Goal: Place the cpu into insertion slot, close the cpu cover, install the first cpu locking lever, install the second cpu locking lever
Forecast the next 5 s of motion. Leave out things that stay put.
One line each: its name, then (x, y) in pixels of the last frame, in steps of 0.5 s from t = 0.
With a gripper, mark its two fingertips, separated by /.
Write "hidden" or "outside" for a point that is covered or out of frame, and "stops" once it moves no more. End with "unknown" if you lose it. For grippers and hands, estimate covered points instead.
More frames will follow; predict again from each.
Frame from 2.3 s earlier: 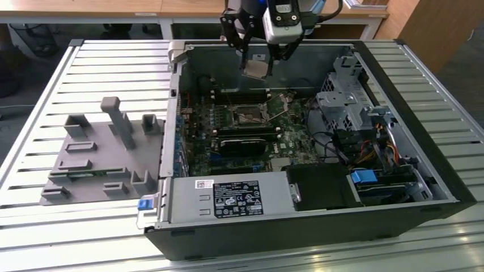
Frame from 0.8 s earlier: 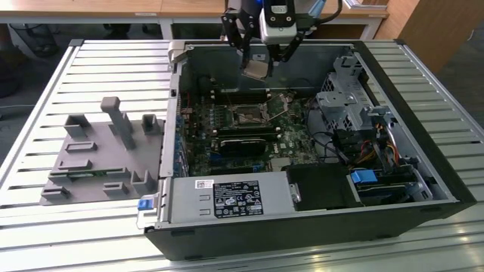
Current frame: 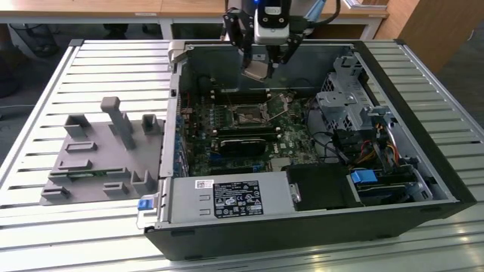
gripper: (268, 81)/(248, 73) (268, 82)/(249, 73) (268, 83)/(250, 74) (268, 84)/(251, 74) (268, 85)/(252, 74) (268, 86)/(253, 74) (268, 87)/(254, 75) (267, 88)/(255, 75) stops

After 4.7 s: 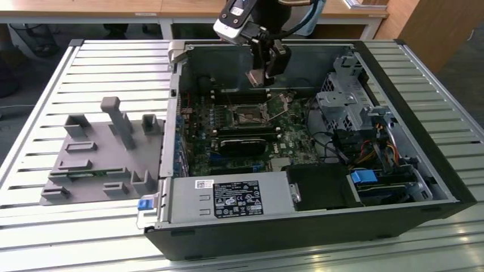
square silver CPU: (259, 78) (259, 78) (259, 79) (259, 81) (258, 84) (257, 87) (257, 90) (256, 92) stops
gripper: (266, 91)/(258, 77) (266, 92)/(259, 77) (265, 93)/(259, 78) (265, 95)/(260, 80) (264, 97)/(260, 83) (263, 101)/(259, 86) (262, 104)/(258, 89) (262, 106)/(258, 91) stops

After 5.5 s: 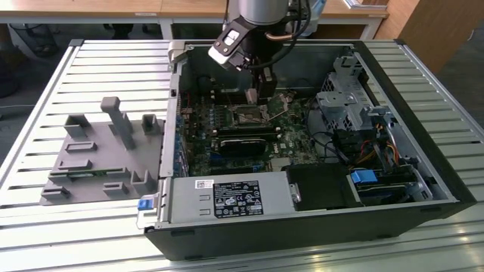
square silver CPU: (256, 96) (255, 97) (254, 98) (253, 100) (252, 101) (251, 103) (249, 105) (249, 106) (249, 108) stops
gripper: (261, 109)/(257, 95) (260, 110)/(256, 96) (259, 111)/(255, 97) (257, 112)/(254, 99) (255, 114)/(253, 100) (254, 115)/(251, 102) (252, 116)/(249, 103) (251, 118)/(248, 105) (250, 120)/(248, 108) stops

